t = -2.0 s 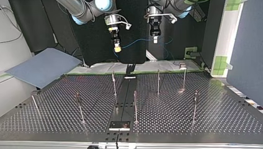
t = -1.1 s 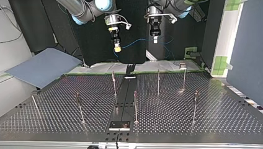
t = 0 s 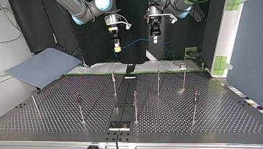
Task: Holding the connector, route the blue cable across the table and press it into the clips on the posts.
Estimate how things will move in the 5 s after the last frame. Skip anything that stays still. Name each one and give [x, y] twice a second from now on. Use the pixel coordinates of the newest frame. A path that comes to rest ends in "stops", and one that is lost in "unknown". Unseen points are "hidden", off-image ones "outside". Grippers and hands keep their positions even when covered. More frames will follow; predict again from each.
blue cable: [150, 40] [150, 40] [150, 40] [150, 40] [150, 40] [150, 40] [151, 39] [151, 38] [152, 38] [157, 41] [162, 43]
robot's left gripper: [155, 42] [155, 42] [155, 42] [155, 42] [155, 42] [155, 42] [156, 40] [156, 39] [156, 39] [163, 43] [173, 52]
robot's right gripper: [118, 49] [118, 49] [118, 49] [118, 49] [118, 49] [118, 49] [120, 49] [121, 43] [123, 48] [129, 57] [134, 59]

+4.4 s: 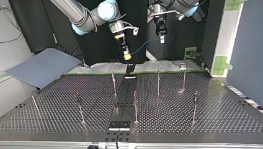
blue cable: [156, 40] [161, 43] [166, 46] [171, 48] [175, 56] [179, 64] [183, 72] [188, 79] [191, 84] [193, 87] [194, 90]
robot's left gripper: [162, 42] [171, 50] [183, 52] [181, 53] [190, 61] [198, 71] [199, 79] [205, 86] [208, 91] [210, 96] [210, 97]
robot's right gripper: [128, 56] [133, 58] [137, 63] [144, 64] [147, 72] [152, 76] [154, 81] [159, 86] [161, 93] [164, 101] [170, 106]

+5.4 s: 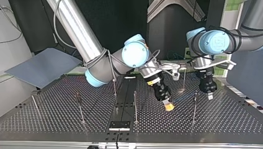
blue cable: [195, 91] [195, 93] [195, 96] [194, 94] [192, 93] [191, 92] stops
robot's left gripper: [211, 99] [212, 104] [212, 107] [214, 104] [215, 95] [206, 81] [200, 79] [189, 83] [185, 89] [181, 94] [182, 100]
robot's right gripper: [170, 104] [168, 103] [164, 105] [161, 103] [159, 102] [157, 102] [155, 102] stops

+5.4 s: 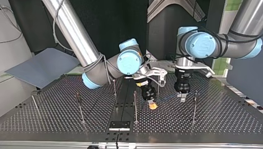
blue cable: [189, 91] [187, 86] [186, 81] [185, 77] [185, 75] [184, 75] [184, 76] [184, 78] [184, 80] [183, 82] [183, 83]
robot's left gripper: [181, 99] [183, 91] [181, 81] [175, 69] [170, 66] [169, 66] [168, 68] [169, 72] [169, 76] [169, 80] [172, 84]
robot's right gripper: [154, 103] [153, 99] [151, 92] [149, 80] [146, 70] [143, 67] [143, 70] [145, 72] [142, 74] [137, 76] [134, 80]

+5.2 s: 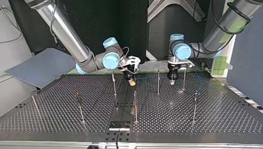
blue cable: [182, 83] [181, 81] [180, 78] [179, 83] stops
robot's left gripper: [172, 84] [169, 79] [169, 69] [163, 65] [150, 70] [148, 72] [146, 73] [146, 77] [147, 82] stops
robot's right gripper: [133, 81] [132, 81] [131, 81] [129, 83] [128, 83] [127, 83] stops

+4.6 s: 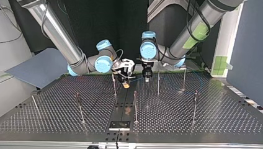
blue cable: [178, 84] [177, 83] [176, 83] [175, 82] [173, 82] [172, 82] [173, 83] stops
robot's left gripper: [147, 81] [147, 80] [148, 82] [148, 86] [145, 87] [142, 90] [146, 94] [147, 100] [146, 98] [147, 100] [147, 103]
robot's right gripper: [127, 83] [126, 86] [120, 87] [115, 83] [111, 87] [108, 90] [110, 90] [114, 93] [114, 94] [113, 96] [111, 99]

